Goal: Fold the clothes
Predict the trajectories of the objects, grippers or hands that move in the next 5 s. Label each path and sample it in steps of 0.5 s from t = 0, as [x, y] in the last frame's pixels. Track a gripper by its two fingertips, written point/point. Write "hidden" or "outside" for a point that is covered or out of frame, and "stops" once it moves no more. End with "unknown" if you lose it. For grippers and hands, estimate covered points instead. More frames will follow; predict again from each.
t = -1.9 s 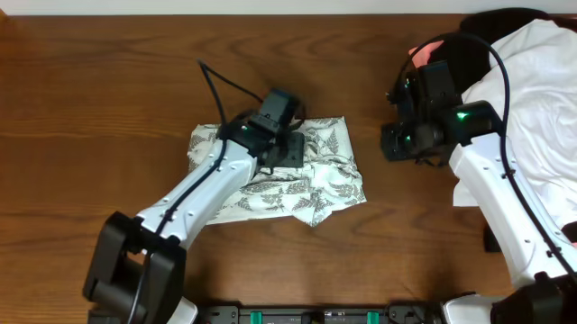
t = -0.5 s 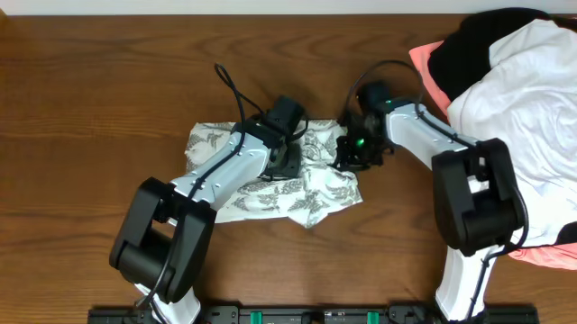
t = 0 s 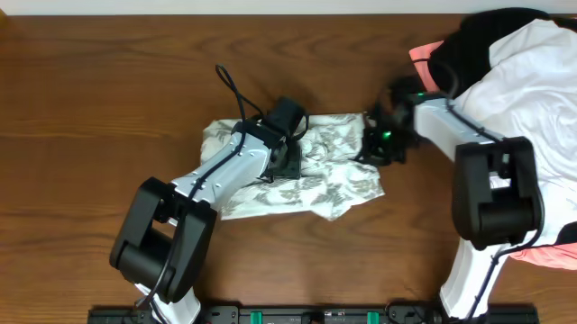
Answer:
white fern-print garment: [291, 164] [304, 158] stops
robot's left gripper: [272, 167]/[295, 169] [273, 167]/[295, 169] [322, 158]/[337, 158] [299, 145]/[318, 148] [307, 145]/[327, 151] [298, 145]/[315, 150] [304, 142]/[305, 142] [356, 134]/[357, 135] [297, 115]/[303, 116] [242, 119]/[248, 118] [271, 139]/[277, 140]

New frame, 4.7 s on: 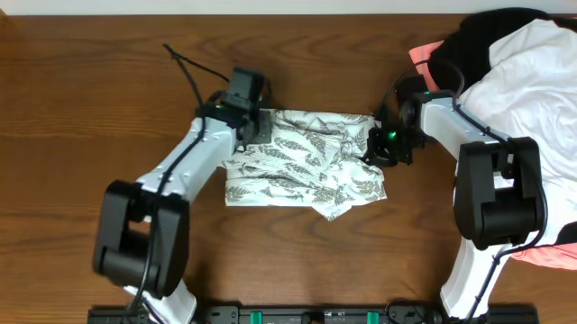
robot's left gripper: [255, 130]/[261, 130] [274, 137]/[279, 137] [310, 129]/[316, 130] [320, 148]/[325, 148] [305, 133]/[325, 135] [310, 154]/[329, 156] [315, 160]/[336, 164] [256, 133]/[295, 133] [192, 132]/[227, 120] [214, 147]/[242, 136] [243, 154]/[245, 153]

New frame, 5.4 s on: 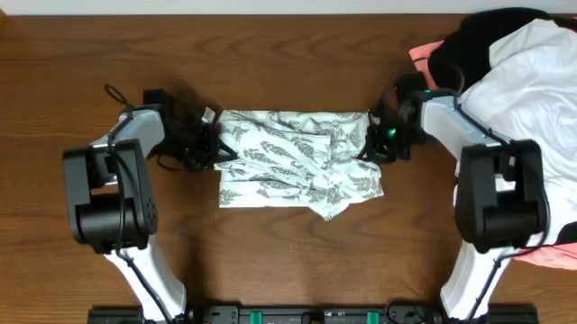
white fern-print garment: [298, 160] [289, 151] [285, 150] [284, 155] [283, 156] [281, 157] [266, 154] [243, 151] [243, 151] [242, 152] [238, 158]
robot's left gripper: [234, 157]/[234, 157] [224, 147]/[224, 147] [219, 154]/[220, 154] [217, 155]/[218, 155] [214, 155]/[214, 155] [214, 159]/[214, 158] [202, 138]/[203, 138] [193, 138]/[194, 138] stops
robot's right gripper: [361, 158]/[362, 158] [331, 131]/[331, 130] [345, 135]/[351, 134] [353, 129]/[353, 129] [293, 135]/[293, 135] [268, 164]/[268, 164] [259, 167]/[259, 167] [254, 151]/[255, 151] [287, 117]/[287, 117] [305, 146]/[305, 146] [304, 182]/[304, 182]

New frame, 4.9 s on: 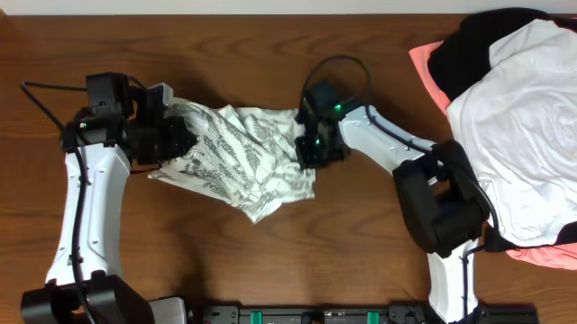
white fern-print garment: [238, 156] [236, 167] [245, 176] [255, 183] [259, 185] [252, 179] [264, 177] [296, 174] [312, 172] stops
robot's left gripper: [192, 139]/[193, 139] [195, 140]/[196, 140] [235, 155]/[236, 155] [255, 170]/[256, 170] [264, 174]/[265, 174] [190, 147]/[211, 145] [188, 147]/[216, 143] [225, 145]/[252, 145] [303, 158]/[326, 170] [342, 175]/[363, 191] [342, 175]/[363, 191]
robot's right gripper: [303, 171]/[303, 171] [293, 205]/[293, 205] [291, 204]/[291, 204] [297, 197]/[297, 197] [295, 196]/[295, 196] [309, 186]/[309, 186] [332, 177]/[332, 177] [363, 169]/[363, 169] [379, 167]/[379, 167] stops

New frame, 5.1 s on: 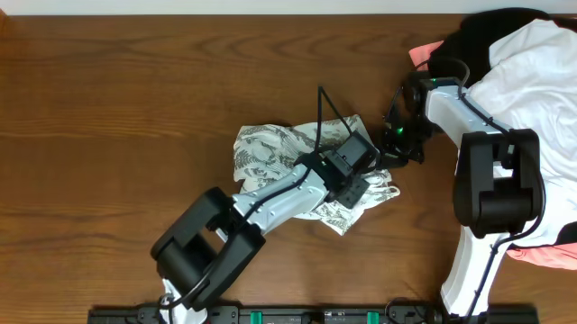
white fern-print garment: [314, 172] [312, 170] [307, 166] [298, 166] [305, 162] [298, 163] [286, 165] stops
robot's left gripper: [342, 177]/[360, 191] [343, 180]/[344, 181] [246, 113]/[247, 114] [162, 122]/[163, 121] [172, 122]/[173, 122] [133, 134]/[149, 131] [158, 102]/[174, 99] [205, 120]/[219, 116] [199, 135]/[213, 131] [197, 143]/[214, 137] [206, 143]/[207, 143]
robot's right gripper: [379, 167]/[379, 167] [379, 167]/[379, 167] [380, 167]/[380, 167] [401, 166]/[401, 166] [411, 166]/[411, 166] stops

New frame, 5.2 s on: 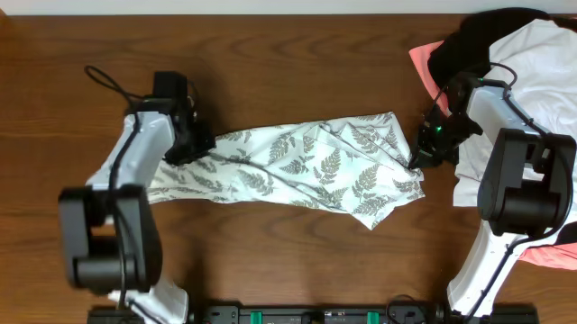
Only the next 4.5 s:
white fern-print garment: [286, 168] [288, 171] [289, 174] [290, 176] [288, 178] [287, 179] [287, 180] [287, 180] [283, 179] [270, 177]
robot's left gripper: [203, 151]/[204, 151] [180, 183]/[183, 181] [172, 182]/[181, 177] [174, 167]/[183, 162] [185, 214]/[186, 214] [157, 198]/[179, 184] [131, 206]/[160, 185] [148, 203]/[175, 187] [168, 191]/[168, 191] [132, 180]/[133, 179]

